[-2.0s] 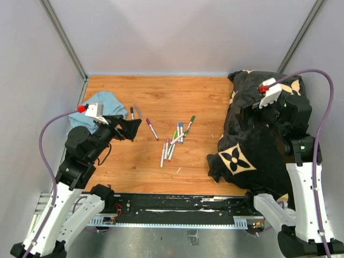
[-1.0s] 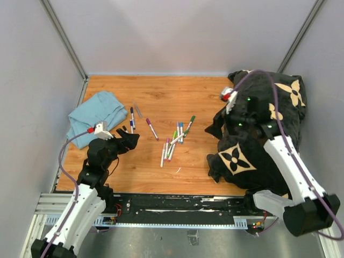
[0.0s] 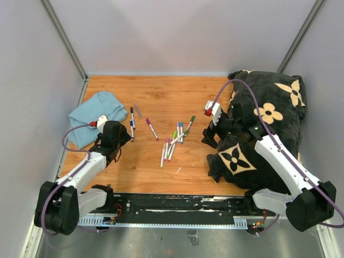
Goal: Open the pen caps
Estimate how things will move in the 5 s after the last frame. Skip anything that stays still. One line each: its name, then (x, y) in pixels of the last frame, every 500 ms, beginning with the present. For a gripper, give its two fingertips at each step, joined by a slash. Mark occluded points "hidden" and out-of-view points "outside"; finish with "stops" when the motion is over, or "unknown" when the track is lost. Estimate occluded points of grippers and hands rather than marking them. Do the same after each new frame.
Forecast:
white pen body with black tip: hidden hidden (128, 136) (128, 136) (128, 136) (128, 136) (133, 138) (138, 140) (151, 143) (175, 141) (187, 136)
black pen cap: (125, 128) hidden hidden hidden hidden hidden hidden hidden (149, 131) (174, 129) (185, 124)
robot's left gripper: (116, 141)/(127, 133) (115, 141)/(125, 134) (114, 139)/(123, 134) (120, 136)/(127, 132) (122, 136)/(127, 133) (124, 136)/(127, 134) (124, 137)/(125, 137) (125, 140)/(127, 140) (150, 141)/(151, 140) (176, 139)/(177, 139) (186, 133)/(187, 133)
robot's right gripper: (202, 140)/(210, 124) (202, 141)/(210, 124) (202, 141)/(210, 124) (202, 141)/(210, 124) (202, 141)/(210, 124) (202, 142)/(210, 125) (200, 143)/(207, 126) (196, 148)/(201, 131) (190, 152)/(194, 138) (188, 147)/(192, 138) (187, 146)/(190, 140)

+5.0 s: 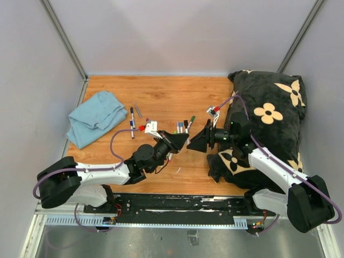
white pen body with black tip: (188, 135) (191, 136) (191, 138) (192, 140) (193, 141) (194, 142) (194, 142) (194, 142) (194, 142) (194, 143) (193, 145)
black pen cap: (186, 123) (190, 124) (188, 127) (187, 131) (188, 132) (188, 133) (188, 134) (188, 134) (188, 135) hidden hidden
robot's left gripper: (187, 133)/(188, 133) (191, 135)/(192, 135) (173, 139)/(181, 143) (153, 141)/(162, 151) (156, 138)/(169, 146) (158, 138)/(164, 146) (160, 140)/(165, 146) (164, 139)/(171, 142) (178, 133)/(185, 135) (186, 135)/(191, 136) (189, 134)/(191, 135)
robot's right gripper: (187, 146)/(190, 141) (188, 144)/(188, 143) (188, 145)/(188, 144) (191, 147)/(191, 147) (194, 148)/(195, 147) (195, 148)/(195, 147) (195, 149)/(195, 148) (195, 149)/(195, 148) (195, 149)/(195, 148) stops

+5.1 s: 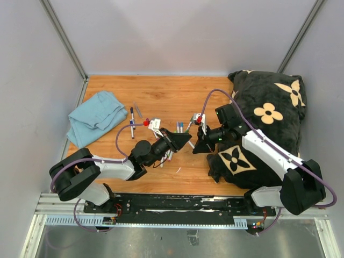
white pen body with black tip: (192, 146) (194, 145) (194, 145) (195, 142) (200, 121) (203, 109) stops
robot's left gripper: (190, 134)/(191, 135) (191, 134)/(192, 134) (185, 124)/(186, 125) (163, 100)/(164, 100) (181, 91)/(182, 90) (189, 96)/(190, 95) (190, 97)/(191, 96) (188, 97)/(191, 95) (186, 98)/(191, 94) (180, 96)/(188, 94) (163, 121)/(172, 126)
robot's right gripper: (193, 152)/(193, 150) (190, 151)/(191, 145) (188, 145)/(188, 144) (190, 146)/(190, 145) (198, 112)/(198, 111) (201, 111)/(202, 111) (201, 111)/(203, 111) (201, 112)/(204, 111) (200, 113)/(204, 111) (201, 110)/(208, 105) (206, 127)/(211, 117)

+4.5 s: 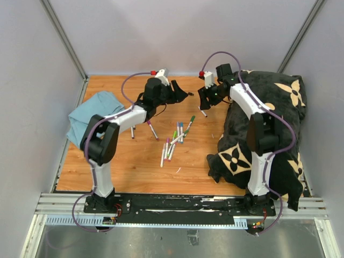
robot's left gripper: (179, 95)/(187, 95) (162, 124)/(171, 128) (159, 134)/(168, 140) (162, 132)/(176, 138) (162, 134)/(176, 142) (165, 131)/(179, 139) (171, 131)/(181, 138) (176, 133)/(182, 137) (177, 136)/(181, 139) stops
robot's right gripper: (201, 109)/(208, 104) (206, 130)/(212, 119) (206, 139)/(211, 126) stops

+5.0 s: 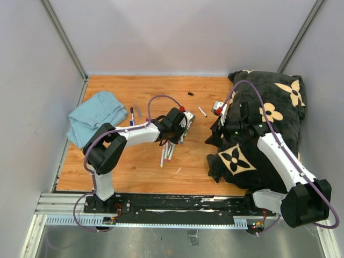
white marker body with green tip: (177, 139) (175, 137) (172, 137) (169, 138) (171, 138) (174, 139) (174, 139) (174, 139) (177, 138) (181, 138) (183, 139)
green marker cap: (186, 132) (182, 127) (176, 126) (170, 124) (170, 124) (171, 124) (171, 125) (172, 125) (175, 125) (178, 124) (179, 127)
robot's left gripper: (177, 138)/(179, 139) (174, 136)/(176, 138) (172, 140)/(173, 141) (169, 138)/(170, 139) (173, 137)/(173, 138) (174, 137)/(175, 138) (174, 138)/(175, 138) (174, 138)/(175, 138) (179, 135)/(180, 136) (183, 136)/(184, 136) (172, 136)/(179, 140)
robot's right gripper: (205, 141)/(210, 129) (203, 141)/(206, 129) (198, 143)/(201, 131) (193, 144)/(195, 133) (188, 143)/(192, 133) (186, 144)/(190, 134) (184, 145)/(188, 136) (184, 146)/(188, 137) (181, 148)/(185, 140) (181, 144)/(182, 143) (182, 145)/(183, 144)

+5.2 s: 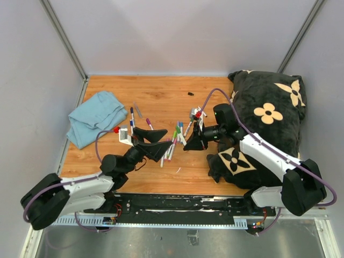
white marker body with green tip: (183, 141) (185, 144) (185, 145) (185, 145) (185, 146) (185, 146) (186, 148) (186, 147) (198, 137) (205, 131) (205, 132)
green marker cap: (178, 130) (178, 134) (178, 134) (179, 135) (179, 136) hidden hidden (162, 97) (175, 96) (183, 97) (184, 98)
robot's left gripper: (167, 131)/(172, 141) (169, 134)/(175, 145) (172, 135)/(176, 143) (172, 133)/(176, 142) (180, 131)/(182, 134) (181, 132)/(181, 133) (182, 133)/(183, 133) (162, 92)/(162, 92) (175, 94)/(175, 93) (183, 95)/(184, 94) (181, 99)/(184, 96)
robot's right gripper: (184, 148)/(184, 146) (186, 150)/(186, 149) (186, 151)/(186, 149) (186, 151)/(186, 150) (185, 152)/(185, 151) (185, 155)/(184, 150) (182, 147)/(182, 147) (182, 147)/(182, 146) (198, 131)/(199, 131) (202, 131)/(203, 131) (202, 132)/(203, 131)

